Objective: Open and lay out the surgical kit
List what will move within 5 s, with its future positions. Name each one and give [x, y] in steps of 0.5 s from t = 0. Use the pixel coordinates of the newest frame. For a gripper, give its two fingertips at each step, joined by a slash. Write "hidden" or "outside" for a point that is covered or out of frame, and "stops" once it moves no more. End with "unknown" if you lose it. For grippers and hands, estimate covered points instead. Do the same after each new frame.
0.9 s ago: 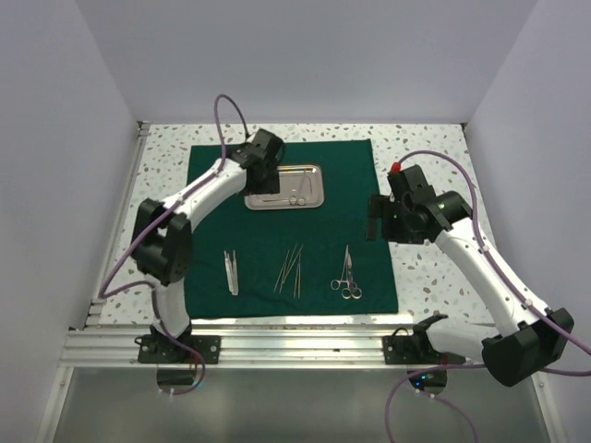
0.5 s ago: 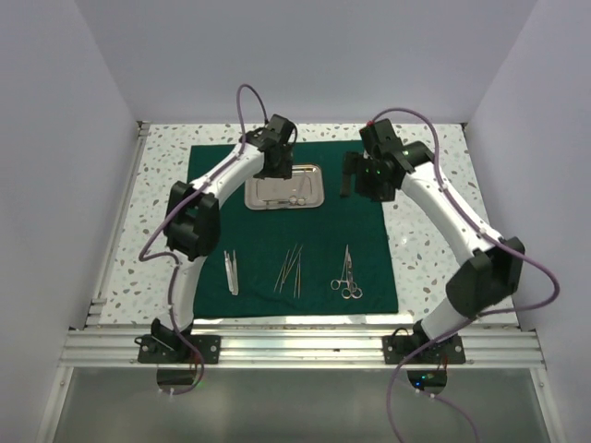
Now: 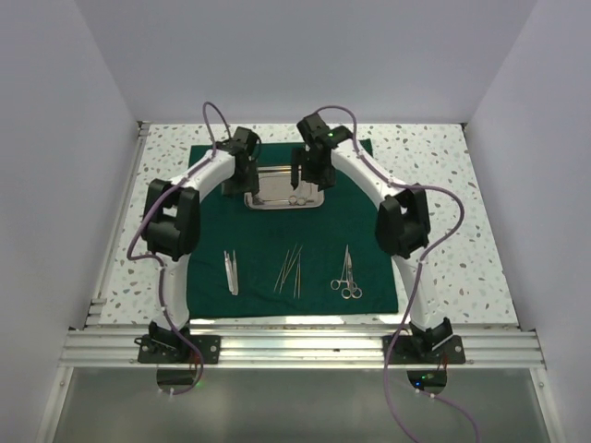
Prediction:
steel scissors: [300, 190] [300, 192] [300, 193] [300, 193] [301, 193] [302, 192] [314, 196] [359, 245] [356, 299] stops
robot's left gripper: [234, 197]/[252, 196] [230, 209]/[246, 207] [230, 213]/[246, 211] [231, 212]/[246, 211] [233, 212]/[247, 211] [233, 212]/[245, 210] [231, 198]/[244, 196] [225, 185]/[245, 182] [234, 167]/[255, 165] [233, 181]/[256, 181] [213, 221]/[237, 221]
robot's right gripper: [296, 188]/[318, 189] [291, 200]/[300, 201] [294, 199]/[302, 200] [295, 200]/[303, 200] [303, 201]/[306, 201] [305, 201]/[305, 201] [311, 191]/[311, 191] [358, 256]/[358, 256] [347, 283]/[363, 284] [349, 235]/[382, 232] [386, 249]/[419, 244]

